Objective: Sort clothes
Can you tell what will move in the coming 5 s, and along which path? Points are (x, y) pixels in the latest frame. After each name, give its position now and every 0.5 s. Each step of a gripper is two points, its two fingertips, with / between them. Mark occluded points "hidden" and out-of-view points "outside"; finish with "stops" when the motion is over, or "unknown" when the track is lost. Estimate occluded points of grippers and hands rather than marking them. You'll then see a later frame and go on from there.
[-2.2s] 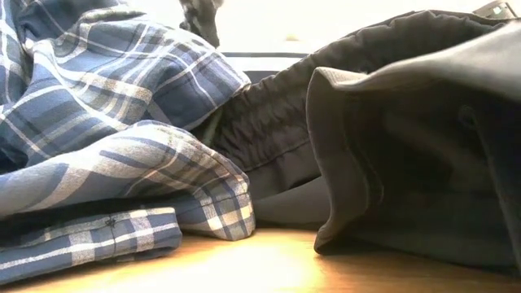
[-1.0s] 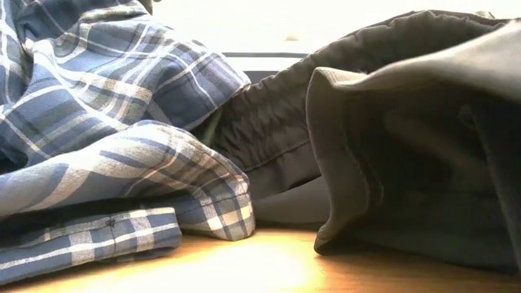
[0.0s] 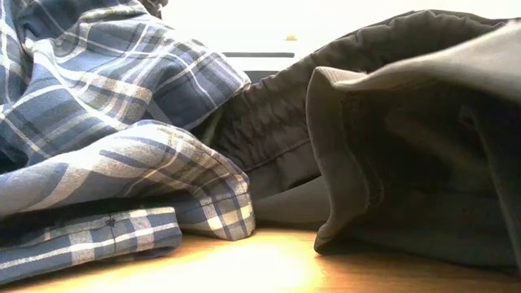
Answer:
blue plaid shirt: (102, 138) (102, 138) (102, 138) (102, 138) (102, 138) (102, 138) (102, 138) (102, 138) (101, 138) (98, 138) (94, 122)
green garment: (183, 118) (183, 118) (183, 118) (183, 118) (183, 118) (183, 118) (183, 118) (183, 118) (182, 117) (176, 115) (178, 91)
white cloth: (313, 28) (265, 24) hidden hidden hidden hidden hidden hidden hidden hidden hidden
robot's left gripper: (185, 64)/(187, 58) (187, 59)/(187, 52) (183, 55)/(181, 47) (181, 57)/(181, 50) (164, 77)/(163, 71) (133, 82)/(130, 75) (86, 102)/(84, 97) (42, 171)/(39, 168) (65, 113)/(65, 113) outside outside
robot's right gripper: outside outside (282, 33)/(283, 33) (284, 82)/(291, 87) (317, 30)/(323, 37) (377, 3)/(383, 13) (419, 54)/(426, 64) (400, 65)/(404, 78) (396, 67)/(401, 78) (401, 107)/(401, 117) (396, 117)/(395, 127)

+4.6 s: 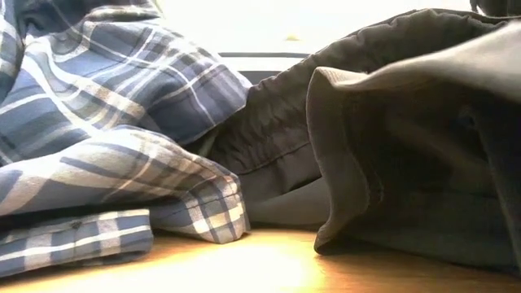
blue plaid shirt: (98, 138) (94, 118) (112, 121) (120, 124) stops
green garment: (175, 114) (179, 85) (227, 48) (241, 37) (246, 49) (254, 59) (256, 63) stops
robot's left gripper: outside outside outside outside outside (255, 33)/(256, 32) (250, 31)/(254, 25) (224, 5)/outside outside (169, 51)/(173, 46) (179, 105)/(184, 102)
robot's right gripper: (404, 116)/(403, 125) (396, 117)/(395, 127) (395, 116)/(393, 125) (395, 116)/(393, 125) (395, 115)/(393, 124) stops

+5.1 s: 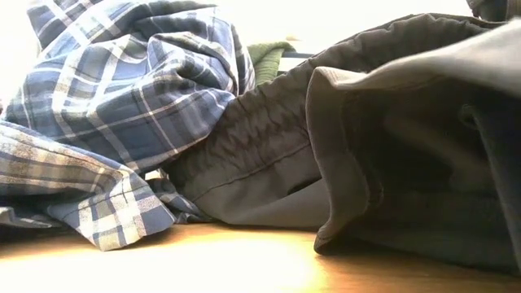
green garment: (256, 65) (252, 55) (256, 57) (258, 61) (260, 64) (260, 65) (260, 65) (260, 65) (257, 54) (248, 26) (243, 37)
robot's left gripper: (183, 110)/(189, 107) (230, 23)/(230, 22) outside (233, 3)/(233, 3) (203, 6)/(203, 6) (196, 77)/(196, 77) (180, 101)/(186, 97) (180, 117)/(186, 114) (217, 80)/(217, 80) outside (244, 57)/(247, 55)

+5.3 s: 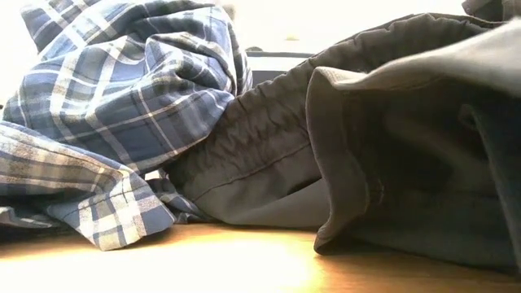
turquoise sock: hidden hidden hidden hidden hidden hidden hidden hidden hidden (298, 28) (301, 44)
robot's left gripper: (242, 61)/(247, 57) (230, 40)/(235, 35) (228, 36)/(232, 30) outside (157, 28)/(155, 20) (156, 46)/(153, 39) (149, 54)/(144, 45) (152, 58)/(148, 50) (151, 57)/(147, 48) (158, 65)/(151, 56) (155, 79)/(149, 70)
robot's right gripper: (395, 120)/(395, 129) (395, 120)/(395, 129) (395, 119)/(394, 129) (395, 120)/(395, 129) (397, 104)/(395, 110) (408, 139)/(405, 137) (401, 156)/(398, 150) (358, 135)/(358, 135) outside (304, 8)/(304, 9) (302, 24)/(310, 26)

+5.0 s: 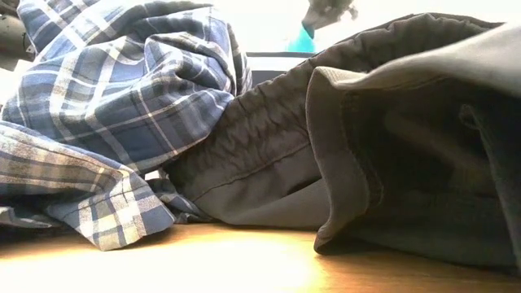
turquoise sock: (301, 44) (322, 50) hidden hidden hidden hidden hidden hidden hidden hidden hidden
robot's right gripper: (302, 24)/(310, 26) (322, 41)/(332, 49) (324, 42)/(332, 51) (327, 13)/(332, 23) (337, 64)/(342, 71) (374, 138)/(382, 141) (381, 173)/(398, 177) (399, 185)/(400, 186) (367, 100)/(367, 100) outside (302, 39)/(304, 40)

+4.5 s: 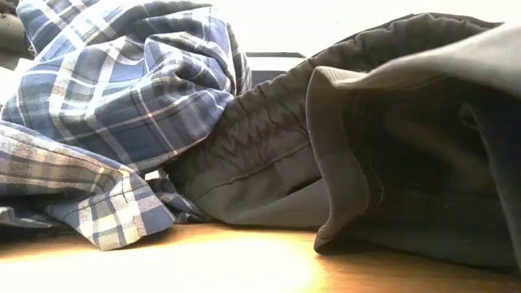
white and turquoise sock: hidden hidden hidden hidden hidden hidden hidden hidden hidden (281, 21) (300, 41)
robot's left gripper: (157, 73)/(151, 63) (158, 70)/(152, 60) (158, 70)/(152, 60) (158, 70)/(152, 60) (158, 70)/(152, 60) (158, 70)/(152, 60) (159, 66)/(153, 56) (162, 52)/(156, 41) (162, 52)/(156, 41) (162, 52)/(157, 40) (167, 49)/(163, 38)
robot's right gripper: outside (302, 39)/(304, 40) (300, 53)/(309, 57) outside/(337, 13) (366, 38)/(370, 47) (340, 133)/(350, 137) (307, 185)/(320, 185) (289, 193)/(290, 193) (289, 53)/(289, 53) outside (299, 24)/(300, 24)

